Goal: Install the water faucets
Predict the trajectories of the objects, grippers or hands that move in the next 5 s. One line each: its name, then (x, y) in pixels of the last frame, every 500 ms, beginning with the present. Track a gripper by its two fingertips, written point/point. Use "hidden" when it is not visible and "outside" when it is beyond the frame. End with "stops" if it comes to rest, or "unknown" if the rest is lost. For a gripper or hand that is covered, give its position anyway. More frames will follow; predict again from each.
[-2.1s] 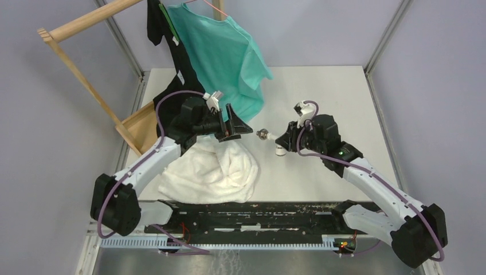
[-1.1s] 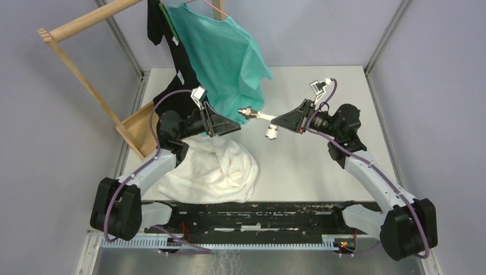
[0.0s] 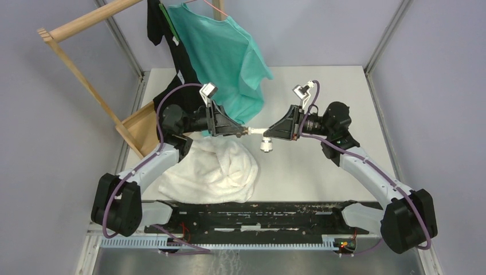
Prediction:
robot's right gripper: (265, 132)/(265, 131) (265, 133)/(265, 132) (265, 134)/(265, 133) (265, 134)/(265, 132) (265, 134)/(265, 132) (260, 130)/(261, 136) (271, 130)/(278, 138) (269, 137)/(273, 139) (259, 147)/(262, 145) (259, 133)/(262, 127) (272, 143)/(281, 124)

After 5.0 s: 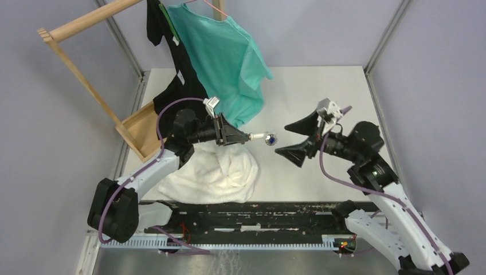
white plastic faucet: (264, 137) (267, 137) (267, 137) (265, 136) (263, 139) (264, 144) (266, 155) (269, 149) (268, 143) (269, 145) (265, 131)
robot's left gripper: (246, 138)/(248, 136) (248, 135)/(249, 133) (248, 135)/(250, 133) (248, 137)/(250, 135) (246, 144)/(247, 146) (247, 149)/(248, 151) (249, 147)/(248, 149) (251, 143)/(251, 145) (249, 140)/(250, 141) (254, 139)/(255, 140) (248, 130)/(249, 128)
robot's right gripper: (275, 147)/(284, 126) (277, 158)/(285, 134) (268, 147)/(275, 127) (260, 135)/(264, 125) (258, 136)/(264, 126) (270, 136)/(279, 118) (283, 159)/(290, 133) (271, 164)/(277, 144) (264, 149)/(265, 147) (260, 147)/(269, 153) (278, 142)/(294, 141)

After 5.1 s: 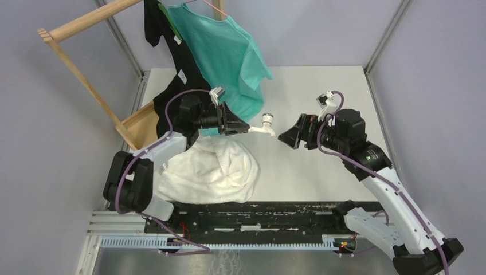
white plastic faucet: (264, 127) (264, 125) (259, 119) (261, 130) (262, 130) (262, 135) (262, 139) (259, 137) (255, 132) stops
robot's left gripper: (248, 130)/(249, 126) (246, 129)/(248, 125) (243, 123)/(246, 120) (245, 129)/(247, 128) (245, 122)/(248, 119) (247, 134)/(249, 129) (247, 136)/(249, 131) (247, 130)/(249, 124) (245, 122)/(246, 117) (245, 120)/(246, 116) (247, 127)/(248, 120)
robot's right gripper: (279, 136)/(295, 135) (262, 126)/(271, 135) (260, 124)/(261, 126) (264, 124)/(270, 141) (278, 131)/(295, 122) (270, 151)/(279, 132) (261, 143)/(264, 134) (258, 135)/(260, 133) (255, 129)/(255, 131) stops

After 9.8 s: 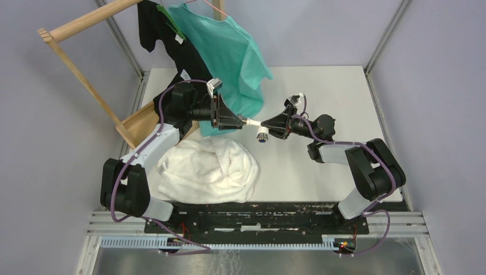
white plastic faucet: (260, 128) (260, 129) (261, 130) (262, 132) (261, 131) (260, 133) (264, 133) (268, 135) (267, 139) stops
metal pipe fitting: (240, 119) (239, 121) (240, 121) (241, 123) (240, 124) (239, 129) (242, 131) (246, 131) stops
robot's left gripper: (242, 127)/(244, 123) (243, 126)/(244, 122) (243, 127)/(244, 123) (243, 128)/(245, 124) (243, 128)/(245, 124) (242, 135)/(244, 131) (243, 135)/(245, 131) (250, 136)/(252, 132) stops
robot's right gripper: (261, 124)/(260, 126) (261, 124)/(260, 127) (261, 125)/(260, 129) (264, 125)/(262, 134) (261, 133)/(262, 141) (259, 118)/(262, 124) (278, 132)/(291, 126) (268, 140)/(274, 135) (266, 140)/(270, 143) (277, 134)/(289, 146) (280, 150)/(298, 138)

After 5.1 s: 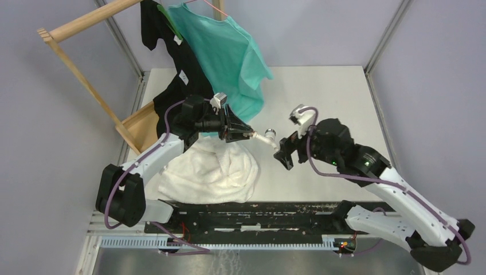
white plastic faucet: (267, 139) (263, 138) (261, 138) (246, 141) (243, 144) (245, 145) (245, 139) (245, 130) (244, 125) (240, 119) (238, 113)
metal pipe fitting: (247, 133) (244, 131) (244, 129) (246, 120) (247, 119) (244, 121) (235, 118) (229, 111) (226, 108) (222, 104) (218, 100)
robot's left gripper: (250, 136)/(252, 130) (250, 134)/(253, 128) (248, 135)/(251, 129) (248, 125)/(250, 121) (249, 126)/(250, 121) (249, 127)/(250, 122) (239, 125)/(241, 119) (231, 112)/(230, 107) (233, 111)/(232, 106) (228, 106)/(226, 102) (224, 102)/(222, 98)
robot's right gripper: (275, 154)/(293, 138) (266, 152)/(277, 134) (267, 143)/(270, 139) (249, 149)/(251, 148) (247, 151)/(249, 151) (248, 152)/(256, 148) (266, 138)/(281, 126) (261, 139)/(273, 132) (243, 136)/(249, 129) (245, 121)/(246, 122) (243, 113)/(240, 118)

